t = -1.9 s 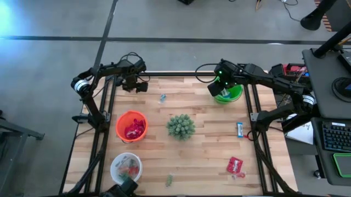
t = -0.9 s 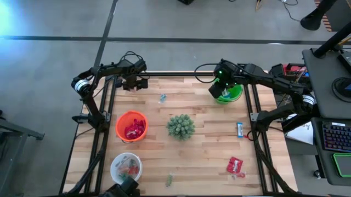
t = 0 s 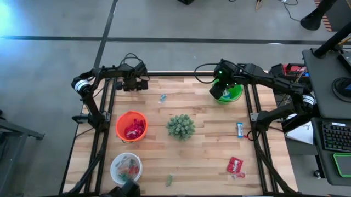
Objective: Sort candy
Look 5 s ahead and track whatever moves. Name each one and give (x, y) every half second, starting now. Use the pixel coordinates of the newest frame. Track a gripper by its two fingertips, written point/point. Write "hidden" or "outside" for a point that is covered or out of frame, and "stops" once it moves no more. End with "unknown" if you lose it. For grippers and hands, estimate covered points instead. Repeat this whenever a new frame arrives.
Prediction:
robot's left gripper: (130, 91)/(136, 91) (129, 88)/(135, 88) (130, 88)/(134, 88) (135, 89)/(138, 89) (133, 90)/(139, 90) (134, 89)/(139, 88) (136, 89)/(136, 89) (137, 89)/(137, 89) (137, 86)/(137, 86) (139, 87)/(139, 87) (138, 101)/(138, 101)

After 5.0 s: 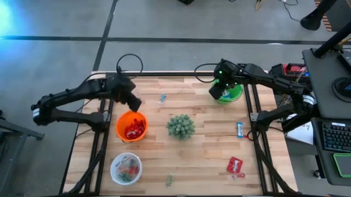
pink candy in clear wrapper: hidden (132, 115) (121, 145) (121, 167) (128, 172) (131, 173) stops
robot's left gripper: (138, 101)/(138, 101) (130, 121)/(130, 121) (114, 150)/(114, 150) (114, 170)/(114, 170) (111, 163)/(109, 166) (115, 151)/(113, 155) (115, 146)/(113, 150) stops
robot's right gripper: (214, 88)/(217, 85) (213, 86)/(216, 84) (206, 85)/(209, 84) (203, 89)/(206, 88) (207, 95)/(210, 94) (228, 116)/(232, 115) (233, 139)/(238, 138) (233, 161)/(239, 160) (231, 166)/(237, 166) stops

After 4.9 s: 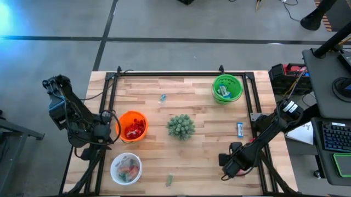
red candy packet: hidden hidden hidden (223, 151) (208, 148) (200, 143) stops
robot's left gripper: (113, 144)/(111, 149) (113, 145)/(111, 149) (113, 145)/(111, 149) (112, 142)/(110, 147) (115, 130)/(114, 135) (119, 121)/(119, 125) (121, 123)/(121, 127) (119, 127)/(119, 131) stops
robot's right gripper: (233, 163)/(239, 163) (232, 164)/(236, 164) (236, 161)/(236, 161) (227, 154)/(227, 154) (208, 133)/(208, 133) (193, 118)/(193, 118) (198, 126)/(199, 125) (200, 131)/(206, 130) (199, 136)/(204, 135) (198, 139)/(204, 138) (198, 143)/(203, 141)

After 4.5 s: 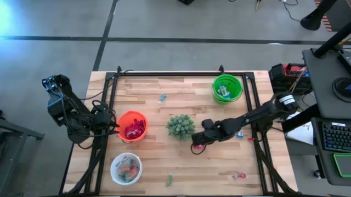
red candy packet: (200, 142) (200, 142) (201, 143) (202, 143) (203, 143) (202, 144) (190, 153) (185, 157) stops
robot's left gripper: (120, 127)/(119, 132) (120, 129)/(120, 133) (121, 129)/(121, 134) (121, 129)/(121, 134) (121, 129)/(121, 134) (121, 127)/(122, 132) (123, 119)/(123, 123) (123, 115)/(123, 119) (127, 119)/(127, 124) stops
robot's right gripper: (198, 139)/(204, 138) (198, 143)/(203, 141) (198, 144)/(204, 142) (206, 144)/(206, 144) (205, 143)/(205, 143) (206, 145)/(206, 145) (187, 137)/(187, 137) (189, 142)/(189, 142) (189, 153)/(190, 150) (190, 161)/(191, 154) (191, 160)/(191, 153)

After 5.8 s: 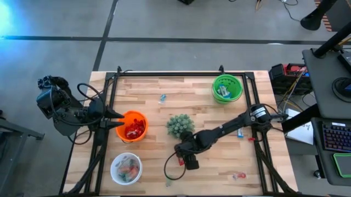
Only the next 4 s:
robot's left gripper: (125, 118)/(125, 123) (125, 118)/(125, 123) (125, 118)/(125, 123) (125, 118)/(125, 123) (124, 118)/(124, 123) (124, 118)/(125, 123) (124, 118)/(125, 123) (124, 120)/(124, 125) (123, 125)/(122, 130)
robot's right gripper: (184, 157)/(183, 150) (185, 158)/(184, 151) (186, 158)/(185, 152) (190, 156)/(190, 156) (189, 157)/(189, 157) (189, 158)/(189, 158) (192, 159)/(192, 156) (189, 157)/(191, 150) (187, 159)/(191, 153)

